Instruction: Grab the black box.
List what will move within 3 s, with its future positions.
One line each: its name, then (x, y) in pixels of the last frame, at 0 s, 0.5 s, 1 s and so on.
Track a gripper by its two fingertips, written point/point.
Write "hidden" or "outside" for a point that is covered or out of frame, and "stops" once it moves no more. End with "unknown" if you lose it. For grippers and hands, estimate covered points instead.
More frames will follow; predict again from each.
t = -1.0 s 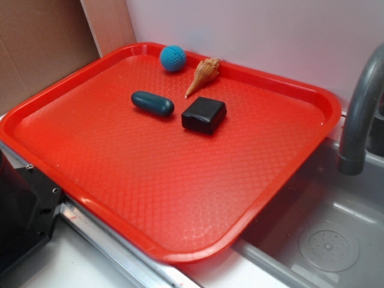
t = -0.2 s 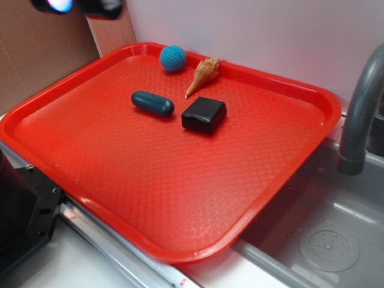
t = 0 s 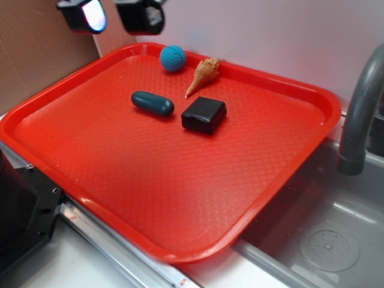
black box: (204, 115) (204, 115) (204, 115) (204, 115) (207, 116) (208, 109) (203, 95)
robot's right gripper: (103, 36)/(149, 34) (114, 40)/(161, 36) (163, 63)/(208, 66) (182, 94)/(223, 104) (197, 111)/(236, 125) (199, 120)/(236, 134) (198, 90)/(234, 106)

